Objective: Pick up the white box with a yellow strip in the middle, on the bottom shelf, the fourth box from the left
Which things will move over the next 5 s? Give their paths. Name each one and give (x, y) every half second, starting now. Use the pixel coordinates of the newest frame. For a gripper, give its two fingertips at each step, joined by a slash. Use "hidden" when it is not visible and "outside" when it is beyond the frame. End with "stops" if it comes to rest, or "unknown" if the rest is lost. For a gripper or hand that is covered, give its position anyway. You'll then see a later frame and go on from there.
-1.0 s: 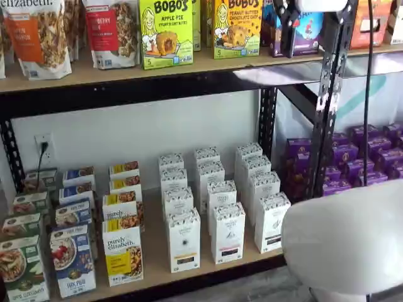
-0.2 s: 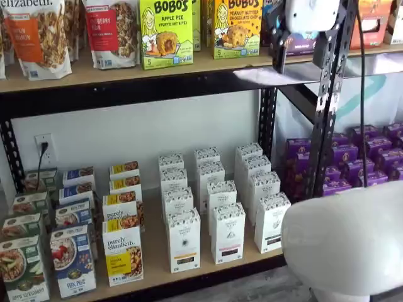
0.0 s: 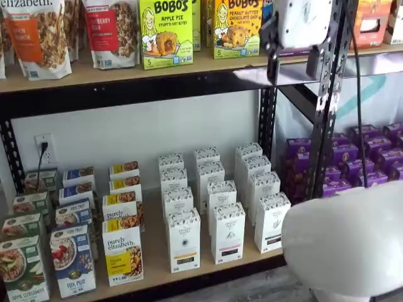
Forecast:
gripper: (274, 79)/(310, 74) (255, 111)/(289, 105) (234, 141)/(266, 138) (212, 159)/(243, 154) (201, 177)/(231, 170) (196, 193)/(224, 186) (193, 207)/(220, 201) (193, 216)/(219, 211) (193, 218)/(217, 213) (187, 225)/(211, 220) (183, 227)/(206, 222)

